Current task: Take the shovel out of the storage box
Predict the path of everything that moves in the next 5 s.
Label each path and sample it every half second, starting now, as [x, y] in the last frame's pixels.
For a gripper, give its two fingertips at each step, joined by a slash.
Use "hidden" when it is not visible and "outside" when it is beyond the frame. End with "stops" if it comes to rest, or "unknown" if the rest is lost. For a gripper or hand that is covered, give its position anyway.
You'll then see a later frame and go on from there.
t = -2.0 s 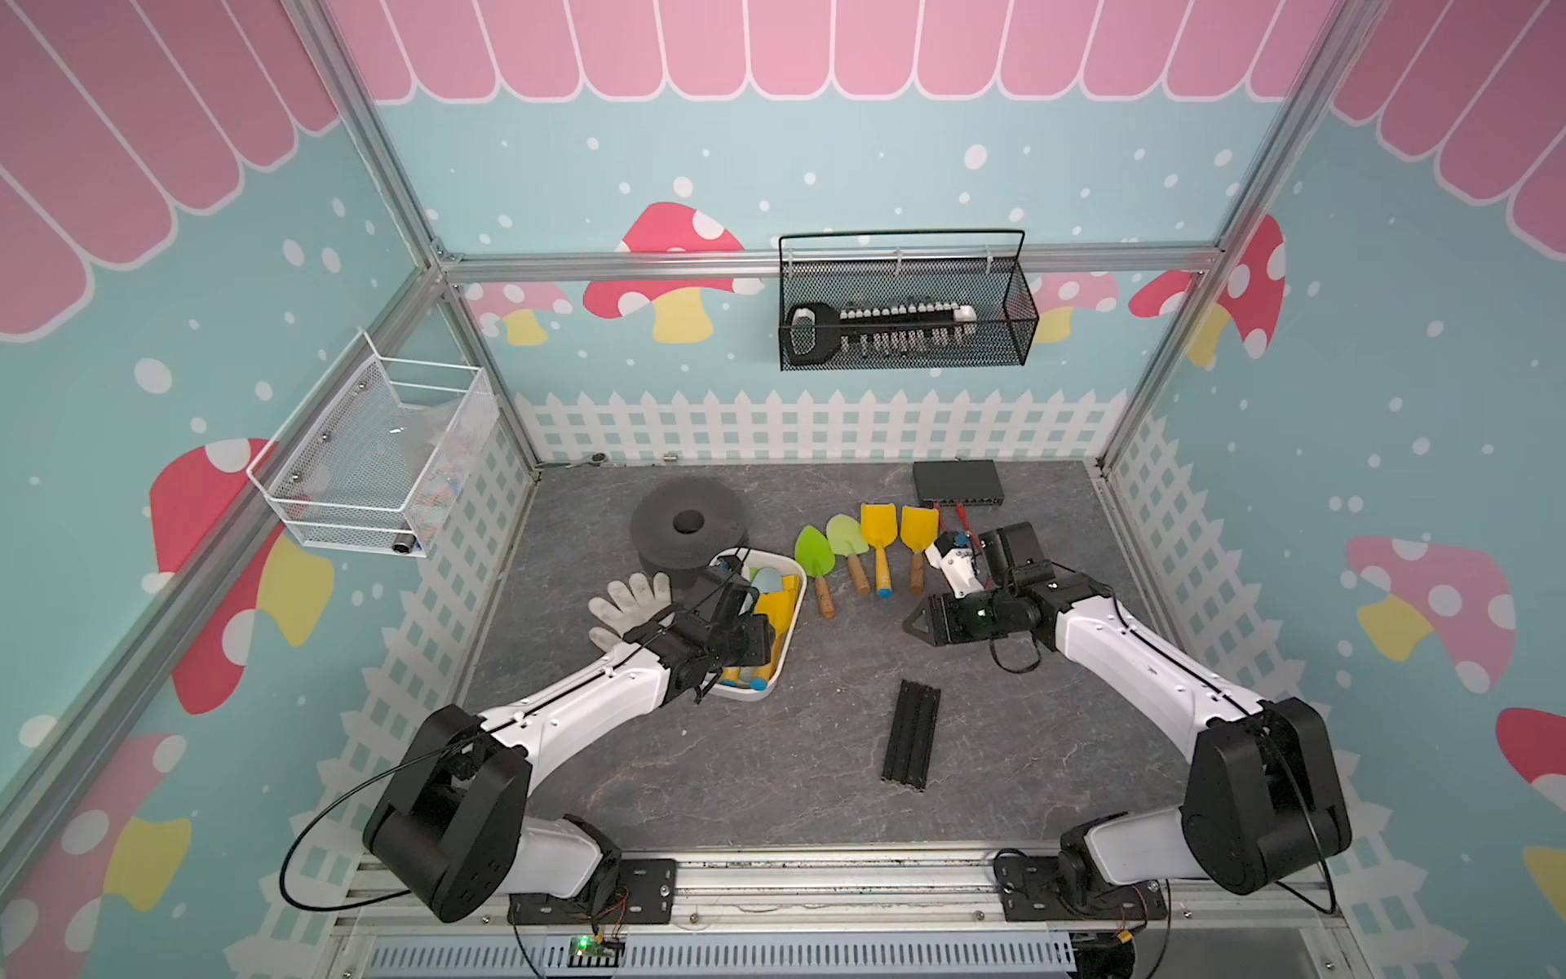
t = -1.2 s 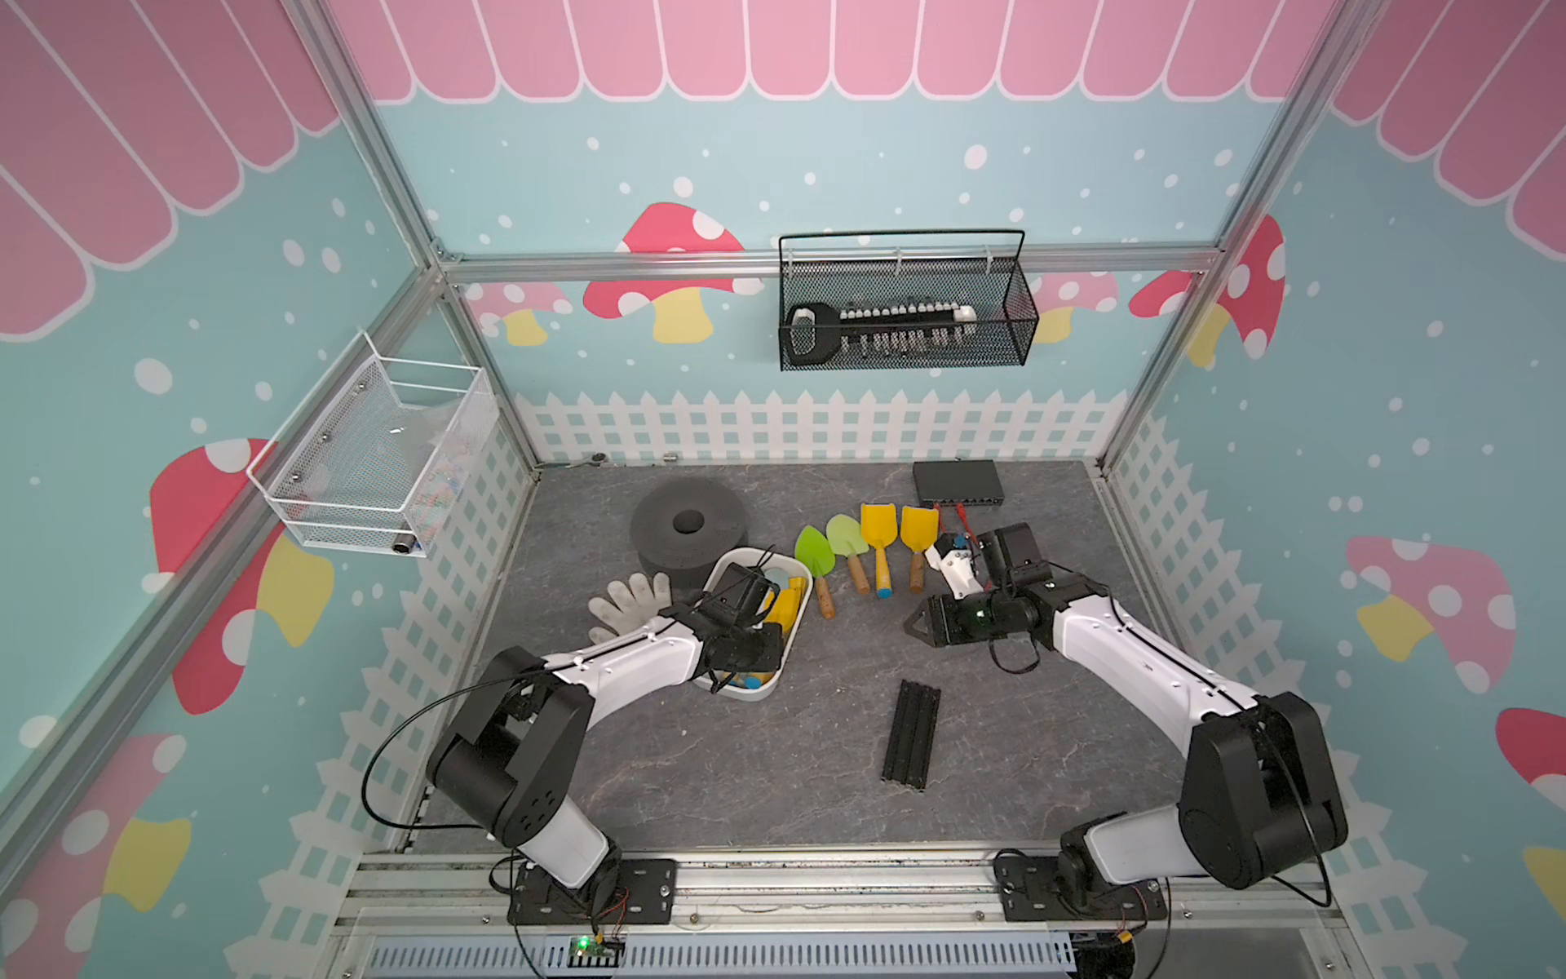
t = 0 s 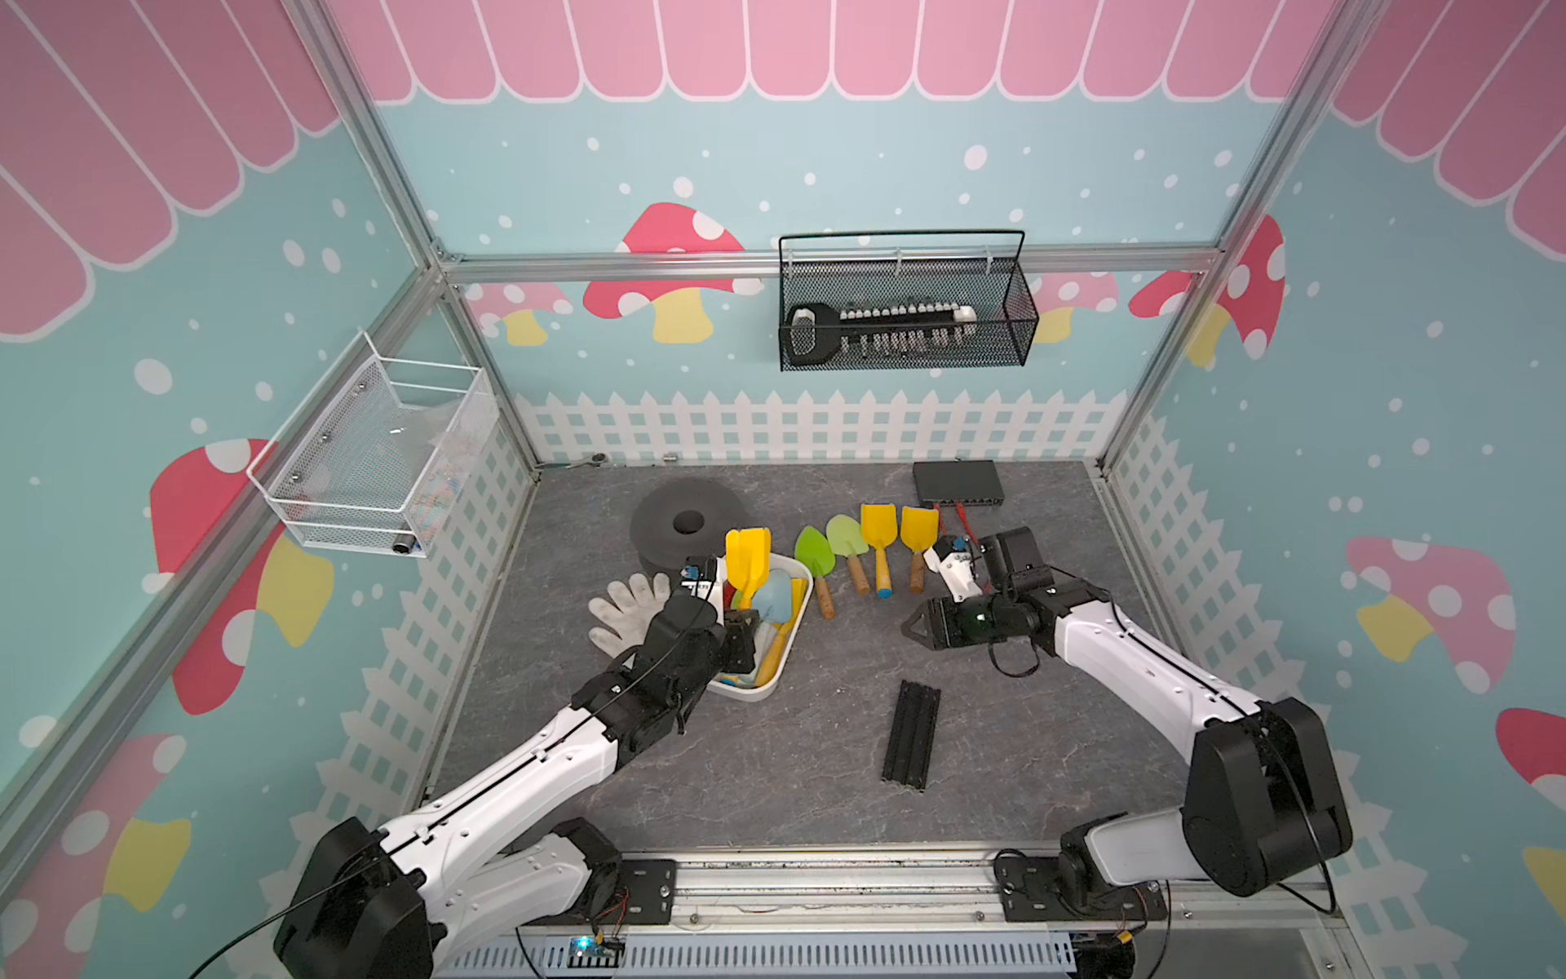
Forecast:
yellow shovel with blue-tipped handle: [744, 583] [799, 625] [822, 655] [832, 673] [832, 679] [830, 682] [822, 687] stops
robot's left gripper: [742, 614]/[757, 615] [798, 659]/[812, 660] [815, 678]/[829, 679] [827, 692]/[842, 692] [831, 702]/[845, 701] [829, 701]/[843, 700] [812, 707]/[827, 706] [805, 709]/[830, 708] [812, 695]/[840, 694] [787, 652]/[827, 653] [710, 626]/[744, 626]

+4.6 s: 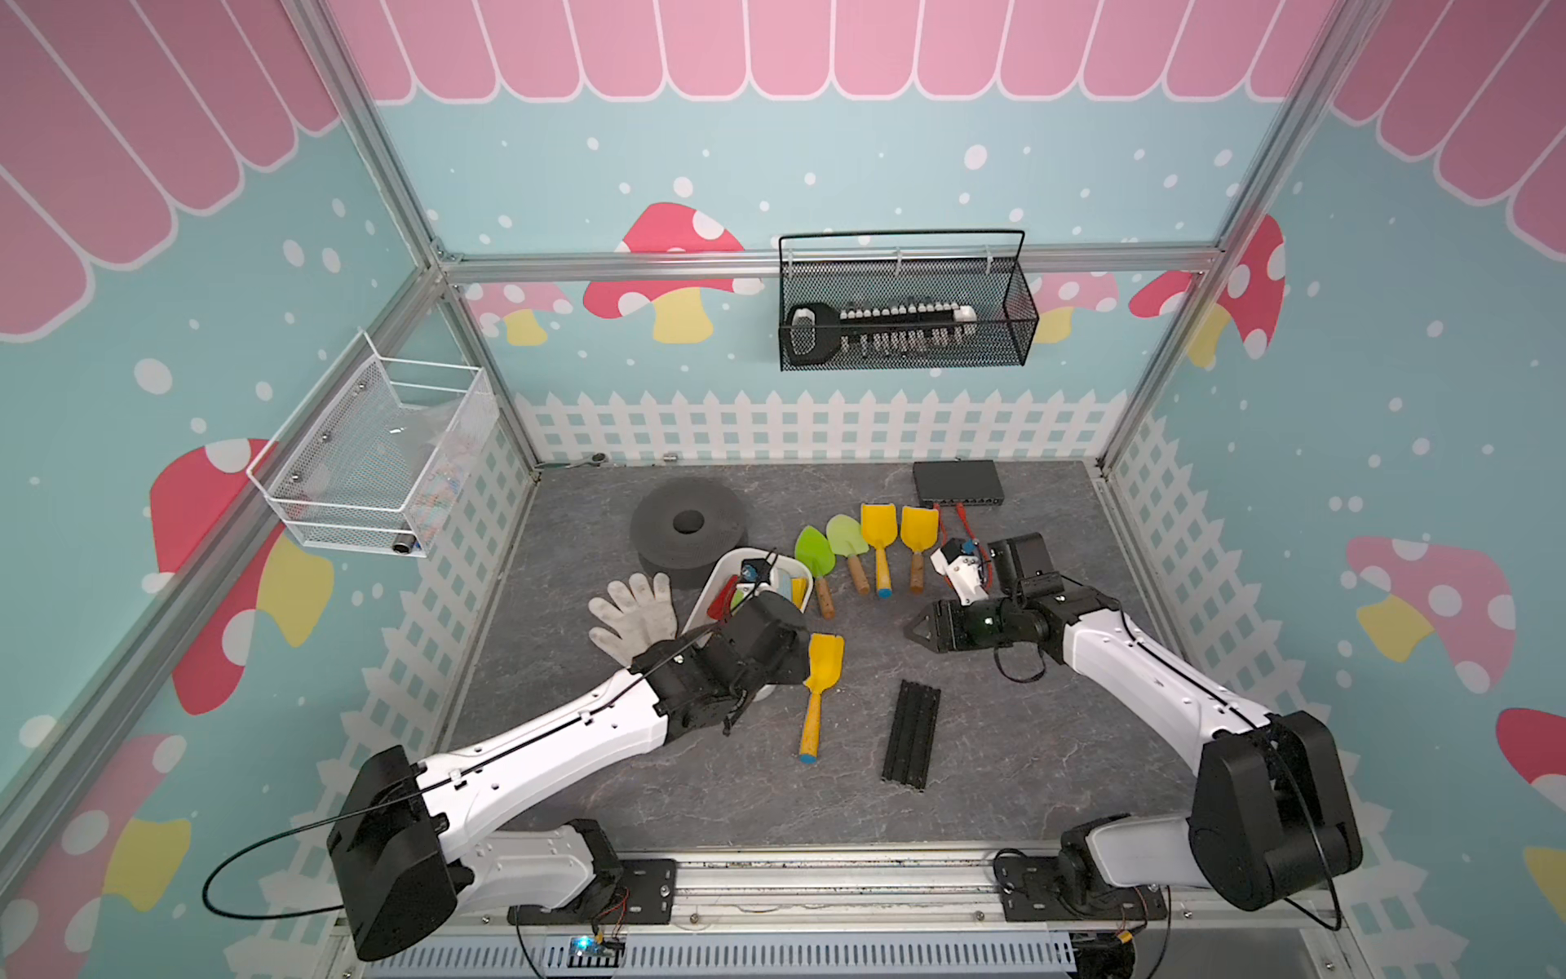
red shovel with wooden handle: [719, 619] hidden hidden hidden hidden [723, 583] [712, 556] [740, 574] [780, 603] [819, 632] [851, 661]
robot's left gripper: [768, 637]/[807, 636] [706, 632]/[739, 633] [700, 633]/[724, 635] [694, 644]/[716, 646] [705, 650]/[715, 651] [711, 622]/[722, 624] [694, 603]/[705, 604] [734, 625]/[745, 625] [786, 657]/[797, 657] [813, 676]/[823, 676] [848, 707]/[858, 707]

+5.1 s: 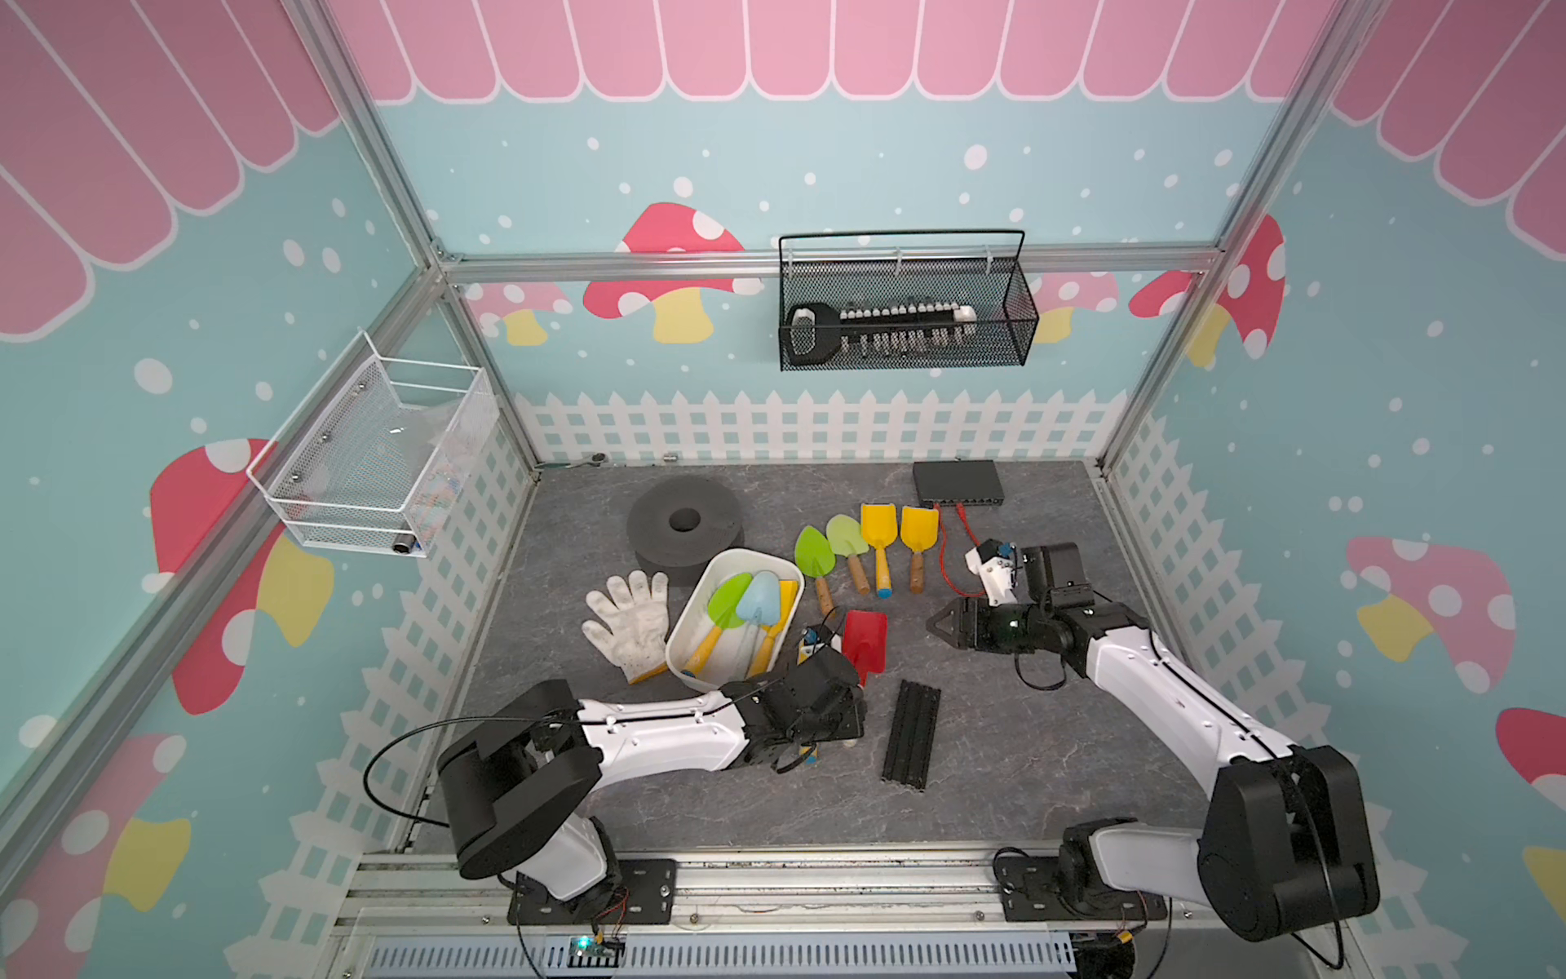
robot's left gripper: [854, 709]/[864, 708] [867, 708]/[877, 707] [866, 709]/[875, 708] [862, 710]/[877, 707] [856, 707]/[879, 703] [838, 676]/[866, 674] [770, 619]/[800, 614] [716, 628]/[747, 621] [728, 643]/[754, 640] [741, 640]/[761, 638] [745, 642]/[760, 640]
robot's right gripper: [928, 624]/[954, 629] [932, 622]/[958, 627] [934, 620]/[960, 626] [932, 619]/[958, 624] [933, 618]/[958, 624] [931, 618]/[955, 623] [929, 618]/[952, 623] [927, 620]/[949, 624] [888, 639]/[911, 630] stops

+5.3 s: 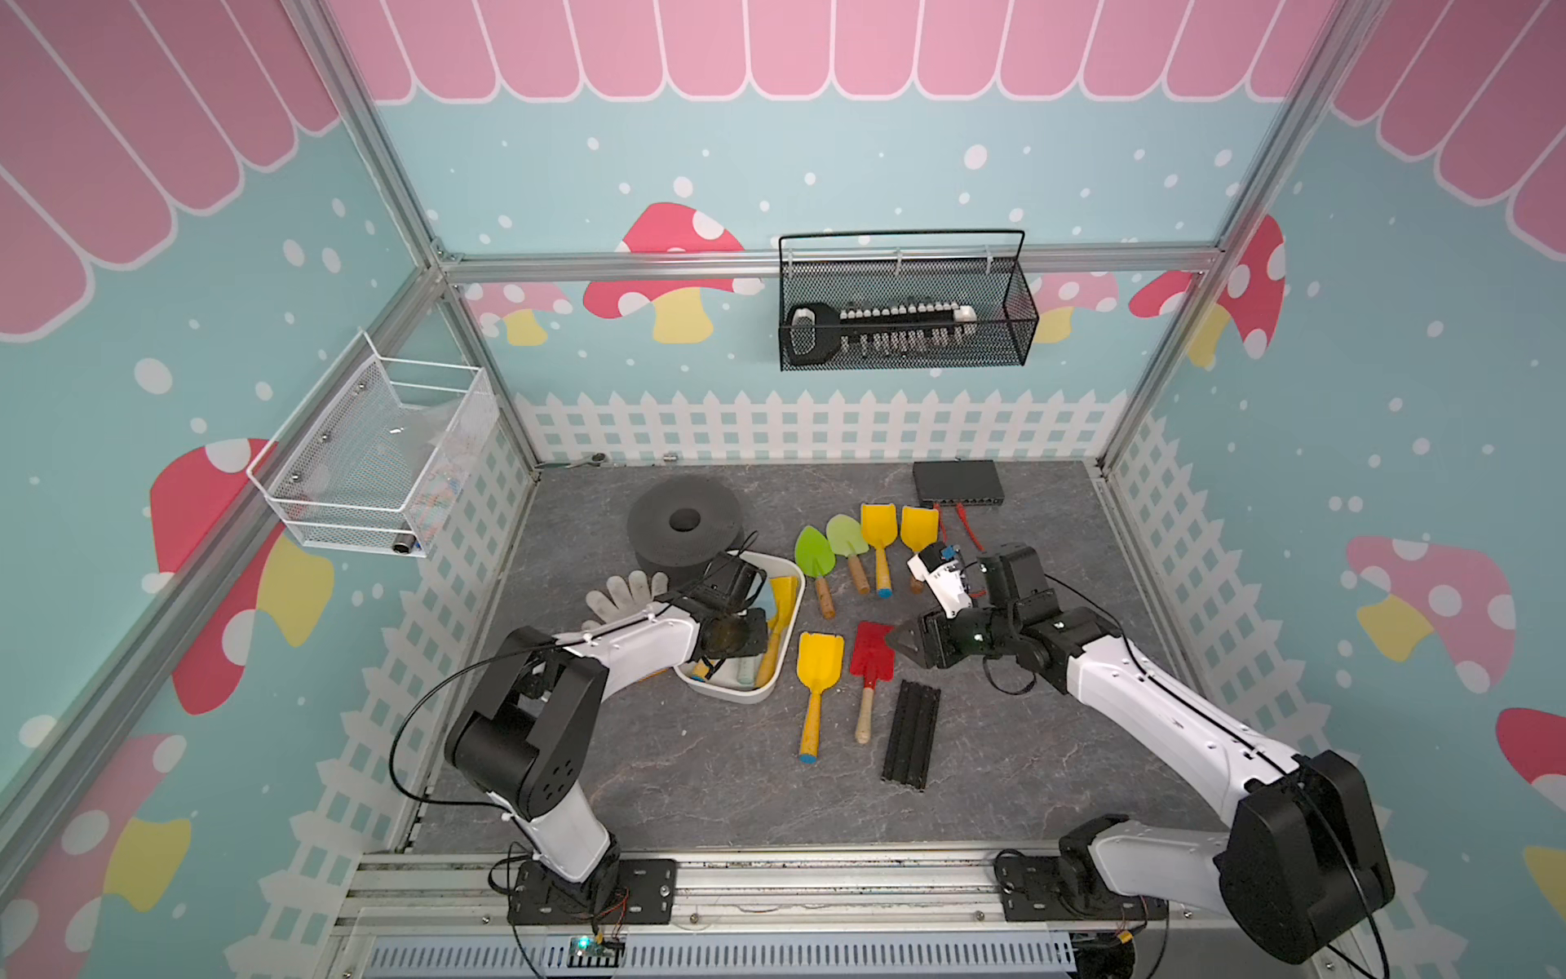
light blue trowel with white handle: [751, 617] [747, 591] [770, 594] [801, 605] [821, 617] [831, 628] [840, 609] [855, 606] [861, 601] [859, 595] [840, 580]
robot's left gripper: [747, 638]/[757, 637] [744, 614]/[754, 613] [763, 627]/[774, 628] [797, 630]/[806, 633] [814, 643]/[823, 648] [823, 654]/[832, 659] [828, 653]/[852, 668] [835, 649]/[854, 663] [854, 668]/[867, 679] [861, 671]/[866, 676] [840, 649]/[847, 654]
robot's right gripper: [886, 639]/[909, 628] [886, 638]/[909, 627] [878, 631]/[901, 623] [860, 622]/[883, 615] [843, 603]/[864, 596] [848, 591]/[852, 590] [850, 574]/[851, 573] [875, 557]/[876, 556] [873, 558]/[873, 557] [868, 557]/[878, 541] [895, 578]/[919, 568]

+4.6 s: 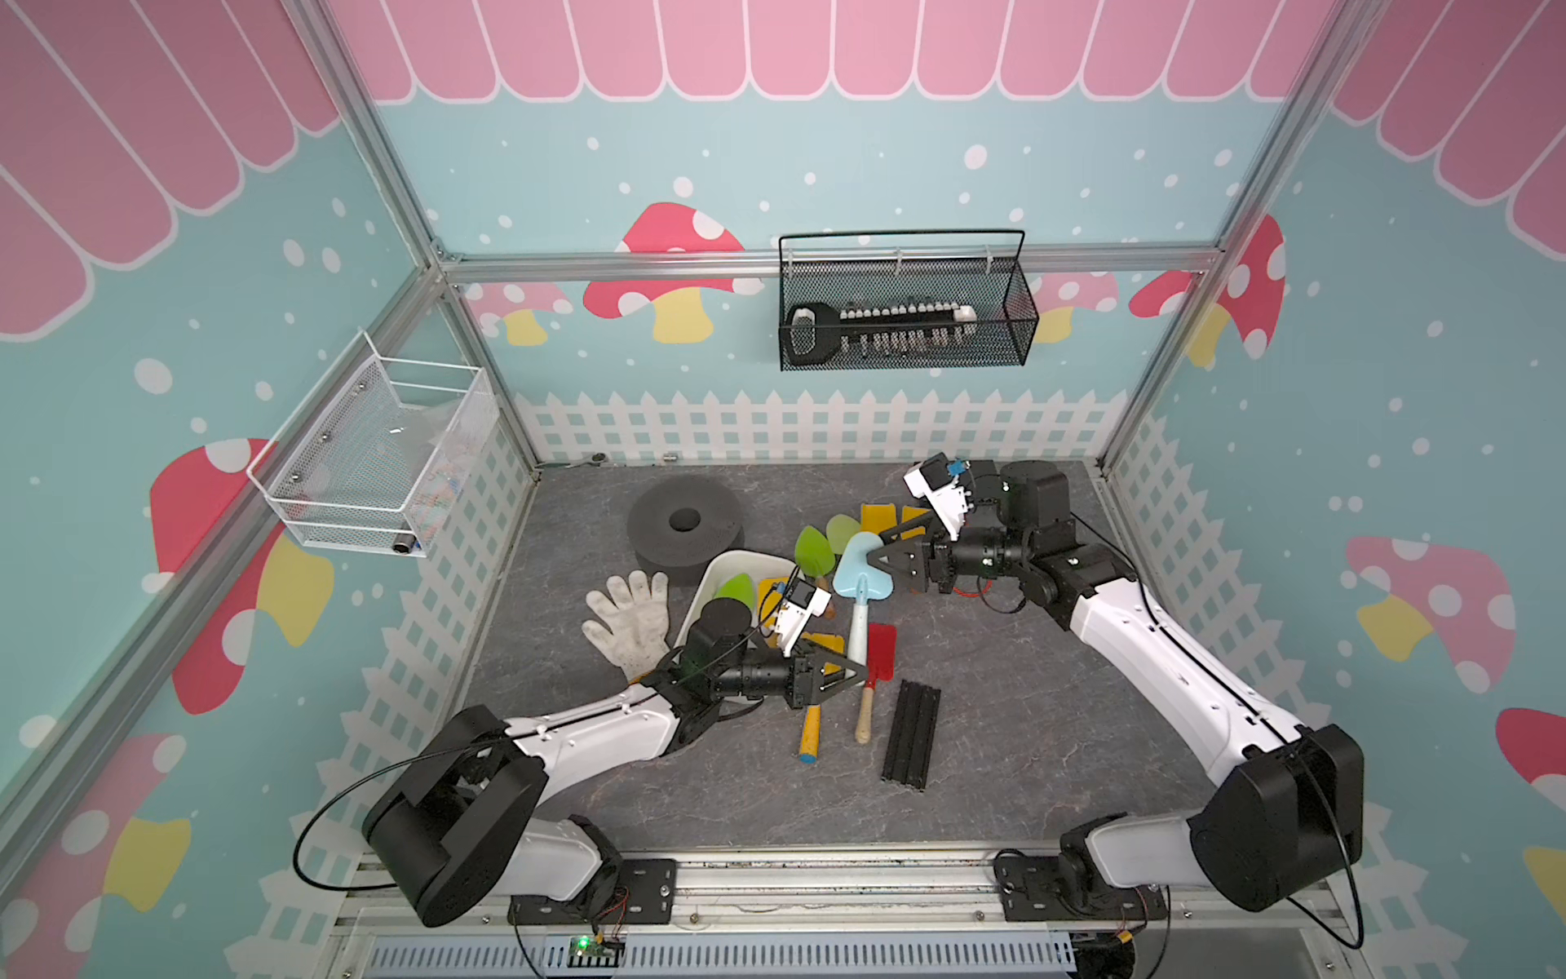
light blue trowel with white handle: [859, 595] [837, 578] [832, 578] [832, 578] [832, 578] [834, 578] [858, 585] [903, 603] [928, 630] stops
robot's left gripper: [860, 669]/[865, 674] [838, 648]/[846, 653] [831, 648]/[840, 653] [831, 648]/[840, 653] [832, 649]/[841, 654] [831, 649]/[844, 656] [805, 653]/[826, 663] [777, 644]/[803, 653] stops
robot's right gripper: [869, 557]/[881, 540] [896, 581]/[921, 573] [876, 614]/[906, 606] [840, 619]/[866, 613] [822, 615]/[846, 609] [826, 611]/[838, 609] [849, 605]/[861, 603] [901, 631]/[912, 629] [934, 660]/[945, 658] stops

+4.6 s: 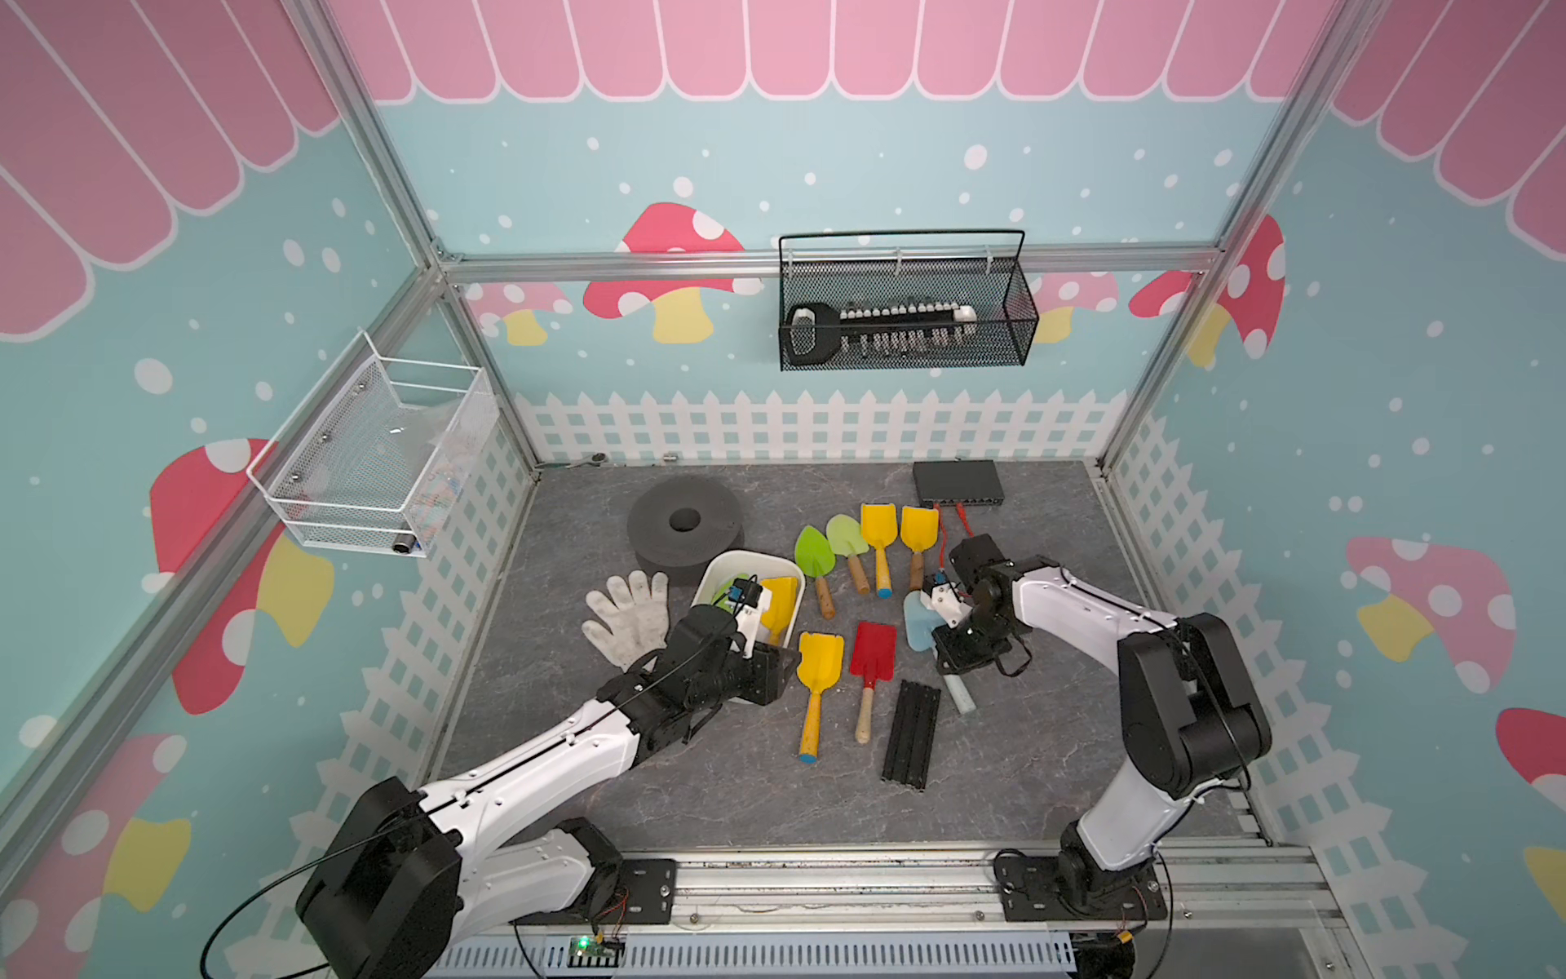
green trowel with yellow handle: [724, 619] [724, 619] [724, 619] [724, 619] [724, 619] [724, 619] hidden hidden [731, 623] [741, 617] [776, 605]
robot's left gripper: [772, 651]/[799, 658] [771, 651]/[799, 658] [771, 651]/[799, 658] [768, 648]/[797, 655] [743, 639]/[777, 644] [720, 634]/[754, 634] [707, 631]/[740, 634] [710, 641]/[735, 644] [722, 644]/[734, 644] [723, 636]/[735, 637] [763, 634]/[775, 637]
robot's right gripper: [941, 670]/[951, 667] [939, 668]/[949, 666] [930, 668]/[950, 664] [935, 628]/[961, 623] [928, 599]/[957, 594] [903, 614]/[928, 605] [904, 616]/[928, 606] [906, 618]/[929, 608] [906, 618]/[928, 608] [906, 621]/[928, 611] [893, 625]/[916, 613]

